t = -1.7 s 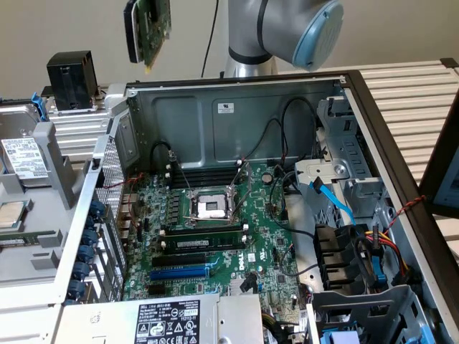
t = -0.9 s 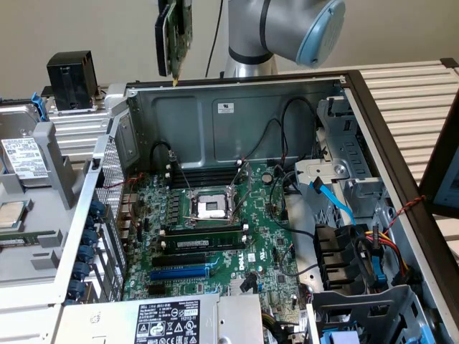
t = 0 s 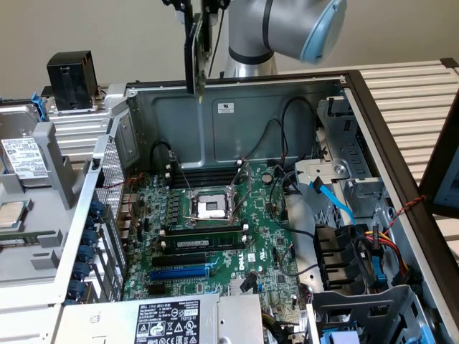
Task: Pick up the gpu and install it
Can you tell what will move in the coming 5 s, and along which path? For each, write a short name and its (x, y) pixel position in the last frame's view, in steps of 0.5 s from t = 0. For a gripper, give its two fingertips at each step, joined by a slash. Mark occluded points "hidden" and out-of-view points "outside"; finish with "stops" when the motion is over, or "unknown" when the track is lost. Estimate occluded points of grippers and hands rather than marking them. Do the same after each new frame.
green graphics card with black fan: (198, 50) (200, 54) (202, 57) (204, 60) (206, 64) (207, 66) stops
gripper: (224, 60)/(207, 60) (234, 67)/(218, 67) (235, 69)/(218, 69) (235, 73)/(218, 73) (235, 73)/(218, 73) (235, 73)/(218, 74) (235, 74)/(218, 75) (235, 74)/(218, 76) (235, 76)/(218, 78) (235, 77)/(218, 80) (235, 79)/(219, 82)

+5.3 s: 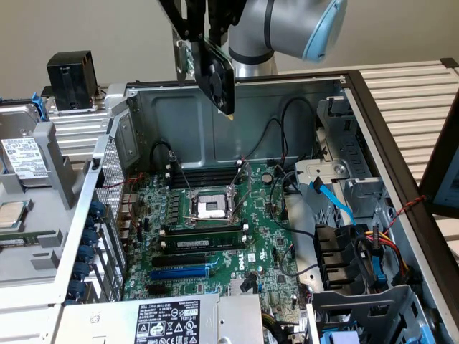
green graphics card with black fan: (206, 70) (205, 70) (204, 71) (204, 72) (203, 72) (202, 73) (202, 74) (201, 75) (199, 76) stops
gripper: (234, 79)/(219, 83) (234, 80)/(220, 85) (234, 81)/(220, 86) (234, 82)/(221, 87) (233, 83)/(221, 88) (233, 84)/(222, 89) (232, 85)/(223, 91) (232, 86)/(224, 92) (232, 87)/(225, 93) stops

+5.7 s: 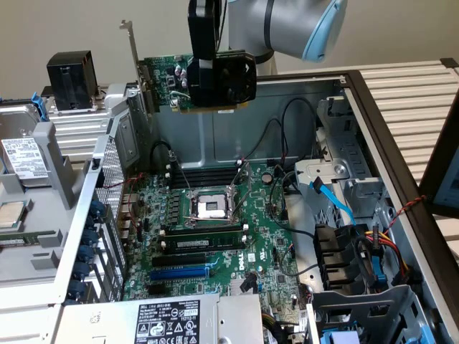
green graphics card with black fan: (196, 81) (196, 81) (193, 85) (189, 92) (188, 108) (187, 123) (186, 134) (183, 150) (180, 163) (179, 172) (177, 179)
gripper: (230, 90)/(227, 97) (230, 90)/(227, 97) (223, 92)/(221, 99) (220, 101)/(217, 108) (219, 115)/(216, 123) (218, 129)/(215, 137) (217, 142)/(214, 150) (214, 154)/(211, 163) (210, 167)/(207, 176) (207, 179)/(204, 189) (207, 187)/(205, 197)

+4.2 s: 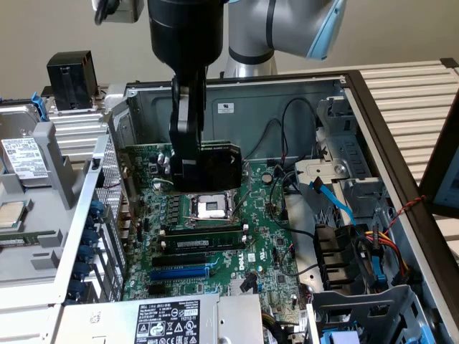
green graphics card with black fan: (179, 168) (178, 175) (177, 182) (175, 188) (174, 193) (173, 200) (172, 200) (171, 204) (171, 211) (171, 218) (171, 224)
gripper: (208, 172)/(205, 181) (207, 183)/(204, 192) (207, 190)/(205, 200) (204, 192)/(201, 202) (203, 199)/(201, 209) (201, 206)/(198, 216) (200, 206)/(198, 216) (196, 208)/(194, 218) (196, 218)/(193, 229) (197, 226)/(195, 236) (198, 232)/(195, 243)

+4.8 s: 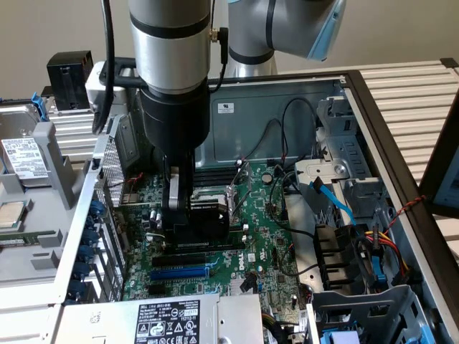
green graphics card with black fan: (171, 223) (170, 226) (170, 229) (170, 233) (169, 236) (169, 238) stops
gripper: (198, 230)/(195, 240) (198, 235)/(195, 246) (198, 238)/(195, 249) (197, 240)/(194, 251) (198, 244)/(195, 255) (197, 247)/(195, 258) stops

